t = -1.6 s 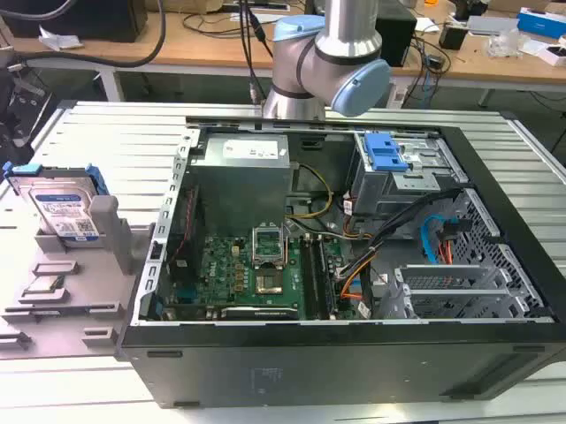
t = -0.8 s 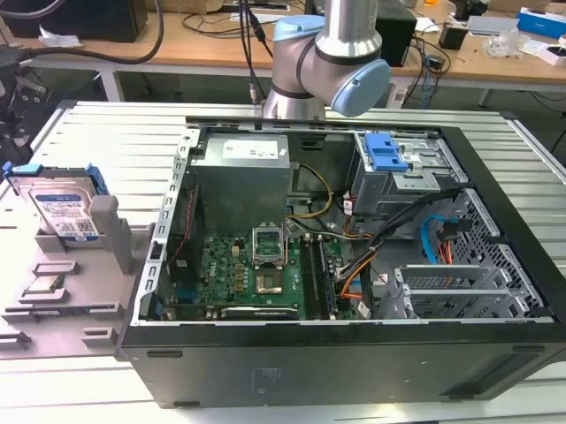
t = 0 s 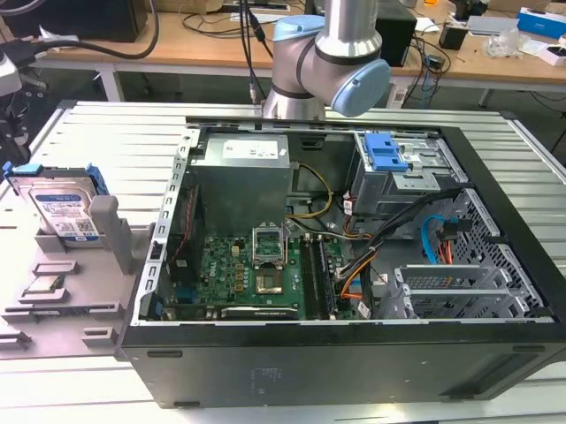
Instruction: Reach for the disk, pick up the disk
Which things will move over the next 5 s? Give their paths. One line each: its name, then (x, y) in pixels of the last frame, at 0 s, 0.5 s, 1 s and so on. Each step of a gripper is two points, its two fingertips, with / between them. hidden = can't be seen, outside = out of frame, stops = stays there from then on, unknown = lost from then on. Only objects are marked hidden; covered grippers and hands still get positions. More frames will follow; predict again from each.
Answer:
black robot gripper: (11, 171)/(24, 161) (13, 172)/(23, 160) (16, 172)/(22, 160) stops

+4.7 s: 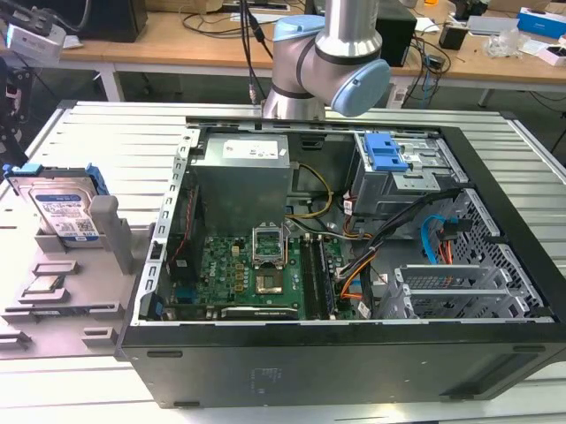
black robot gripper: (19, 173)/(16, 156) (18, 173)/(17, 157) (17, 173)/(18, 157) (15, 173)/(19, 158) (14, 173)/(19, 158) (11, 173)/(19, 159) stops

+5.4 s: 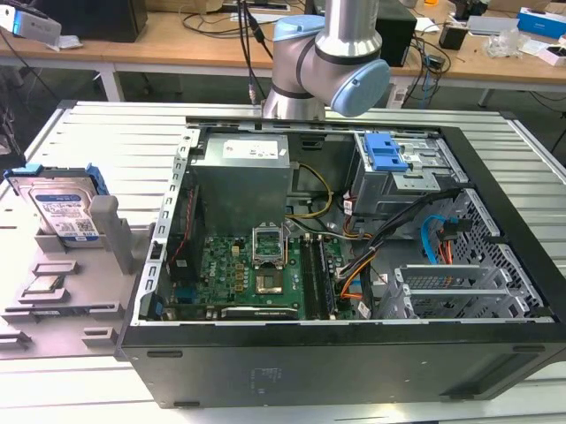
black robot gripper: (8, 174)/(19, 159) (7, 174)/(20, 159) (6, 174)/(21, 160) (5, 174)/(22, 160) (6, 174)/(24, 158) (7, 175)/(27, 155) (9, 176)/(29, 154) (12, 178)/(31, 156) (15, 180)/(34, 158) (18, 182)/(36, 160) (20, 183)/(37, 161)

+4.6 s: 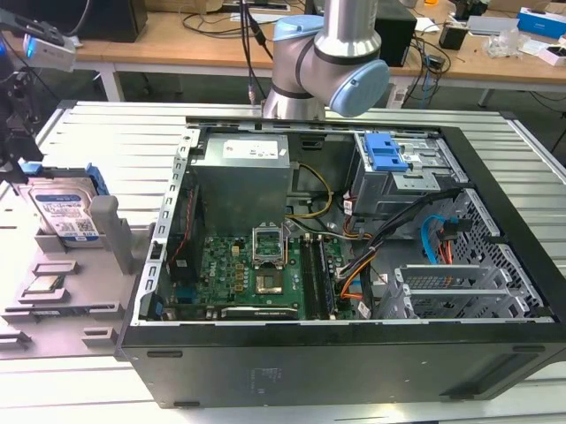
black robot gripper: (19, 182)/(36, 160) (20, 184)/(37, 162) (21, 186)/(38, 163) (23, 188)/(39, 165) (24, 188)/(40, 166) (23, 186)/(39, 163) (23, 183)/(38, 161) (27, 188)/(42, 166) (32, 196)/(46, 173) (36, 202)/(50, 179) (37, 203)/(50, 181)

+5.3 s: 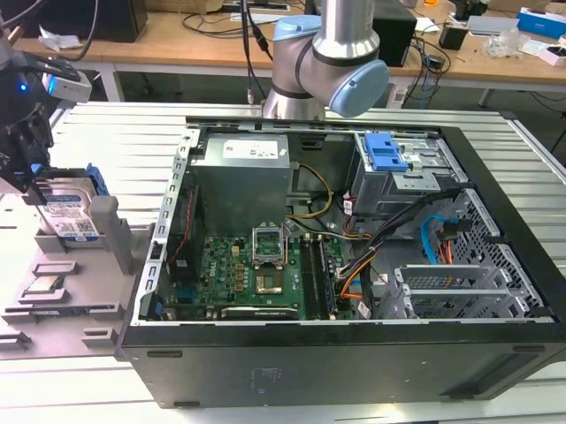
hard disk in blue caddy: (64, 207) (64, 207) (64, 207) (64, 207) (64, 207) (64, 207) (64, 207) (63, 206) (62, 203) (61, 200) (59, 195)
black robot gripper: (38, 204)/(50, 182) (39, 202)/(48, 185) (40, 201)/(47, 187) (40, 201)/(47, 187) (40, 201)/(47, 187) (40, 201)/(47, 187) (40, 201)/(47, 187) (39, 201)/(46, 187) (38, 198)/(45, 184) (35, 193)/(42, 179) (32, 188)/(40, 174)

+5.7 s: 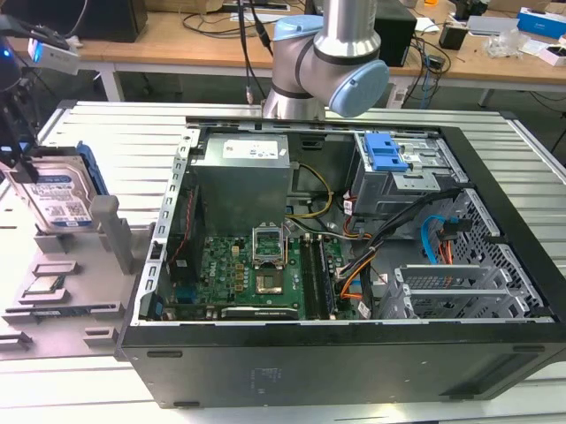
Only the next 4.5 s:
hard disk in blue caddy: (57, 189) (55, 185) (54, 181) (52, 176) (51, 172) (48, 164) (46, 156) (44, 149) (41, 143) (40, 138)
black robot gripper: (28, 181)/(36, 167) (25, 176)/(34, 162) (22, 171)/(31, 157) (19, 165)/(28, 152) (16, 160)/(25, 147) (12, 152)/(21, 139) (7, 144)/(17, 130) (5, 137)/(14, 123) (2, 129)/(11, 115) (0, 123)/(8, 110)

